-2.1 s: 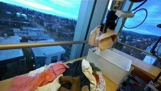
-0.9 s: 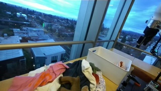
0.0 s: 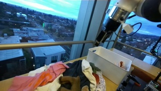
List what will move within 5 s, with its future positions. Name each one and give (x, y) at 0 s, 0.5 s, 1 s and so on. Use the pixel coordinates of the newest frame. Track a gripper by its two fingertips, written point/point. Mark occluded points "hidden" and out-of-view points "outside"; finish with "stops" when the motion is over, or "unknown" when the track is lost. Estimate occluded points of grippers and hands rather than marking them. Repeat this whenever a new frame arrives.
dark navy garment: (75, 75) (75, 75) (75, 75) (75, 75) (75, 75) (75, 76) (75, 75) (75, 73) (83, 62) (96, 47) (109, 32)
small off-white cloth: (89, 73) (89, 73) (89, 73) (89, 73) (88, 73) (86, 74) (85, 71) (85, 68) (95, 55) (112, 37) (128, 20)
purple checkered garment: (98, 82) (98, 82) (98, 82) (98, 82) (98, 82) (98, 82) (97, 82) (96, 82) (95, 77) (93, 69) (91, 62)
red plush radish with green leaves: (95, 74) (95, 74) (95, 74) (95, 74) (95, 74) (94, 74) (94, 73) (93, 72) (94, 72) (97, 72) (100, 72)
brown plush animal: (73, 86) (73, 86) (73, 86) (73, 86) (73, 86) (73, 86) (73, 85) (73, 84) (69, 85) (65, 87) (60, 89)
gripper: (102, 42)/(97, 45) (81, 53)/(73, 56) (77, 58)/(68, 63) (81, 55)/(73, 61) (86, 59)/(79, 65) (85, 69)/(78, 74) (83, 71)/(78, 76) (79, 67)/(78, 68) (84, 53)/(84, 53) (96, 35)/(96, 35) (116, 16)/(116, 16)

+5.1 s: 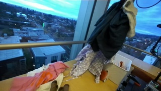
dark navy garment: (110, 30) (128, 21) (131, 19) (125, 19) (119, 23) (111, 21) (112, 24) (120, 26) (119, 34) (114, 42) (108, 51)
small off-white cloth: (130, 17) (148, 8) (150, 5) (143, 5) (135, 6) (131, 4) (131, 6) (136, 10) (133, 19) (126, 33) (118, 50)
purple checkered garment: (91, 61) (115, 51) (123, 44) (117, 45) (112, 46) (102, 47) (101, 49) (109, 50) (112, 56) (111, 59) (109, 62)
gripper: (119, 14)/(119, 14) (139, 5)/(139, 5) outside (135, 2)/(135, 2) (126, 5)/(126, 5) outside (120, 0)/(120, 0) (129, 8)/(129, 8) (127, 17)/(127, 17) (125, 25)/(123, 25) (126, 21)/(122, 23)

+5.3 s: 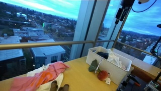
red plush radish with green leaves: (99, 71) (99, 71) (99, 71) (99, 71) (99, 71) (99, 71) (99, 72) (99, 66) (99, 59) (100, 52) (110, 43)
gripper: (121, 21)/(117, 24) (104, 37)/(100, 42) (96, 57)/(94, 65) (98, 64)/(97, 73) (103, 66)/(104, 75) (106, 68)/(108, 77) (105, 72)/(107, 81) (104, 75)/(105, 79) (100, 69)/(100, 70) (105, 51)/(105, 52) (114, 43)/(114, 45)

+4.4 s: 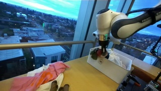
red plush radish with green leaves: (98, 54) (108, 45) (108, 49) (107, 56) (107, 56) (107, 56) hidden hidden hidden hidden hidden
brown plush animal: (59, 89) (59, 89) (59, 89) (59, 89) (59, 89) (60, 89) (61, 89) (62, 89) stops
gripper: (103, 54)/(103, 56) (113, 43)/(113, 45) (116, 45)/(116, 49) (114, 43)/(114, 49) (96, 47)/(94, 55) (72, 61)/(66, 71) (54, 87)/outside (56, 87)/outside (57, 86)/outside (56, 84)/outside (63, 86)/outside

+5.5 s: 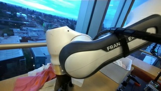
brown plush animal: (64, 89) (65, 88) (75, 86) (93, 74) (110, 55) (121, 47) (128, 47) (121, 60) stops
gripper: (71, 86)/outside (72, 90)/outside (80, 89)/outside (96, 72)/(95, 75) (110, 51)/(109, 53) (126, 38)/(125, 39) (129, 36)/(127, 38) (126, 31)/(122, 36) (105, 34)/(102, 40) (82, 40)/(76, 47) (64, 55)/(57, 64)

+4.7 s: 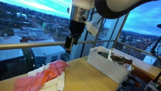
pink and orange shirt: (41, 77) (41, 77) (41, 77) (41, 77) (41, 79) (46, 73) (54, 65) (62, 57) (67, 46) (70, 36) (73, 31)
cream knit towel: (48, 79) (48, 79) (48, 79) (48, 79) (49, 79) (55, 73) (63, 64) (71, 56) (75, 46) (78, 37) (81, 33)
gripper: (75, 44)/(69, 52) (61, 59)/(53, 69) (58, 68)/(52, 80) (60, 68)/(55, 78) (59, 75)/(54, 85) (61, 78)/(58, 83) (68, 69)/(68, 69) (72, 52)/(72, 52) (75, 40)/(75, 40) (78, 31)/(78, 31) (84, 25)/(84, 25)

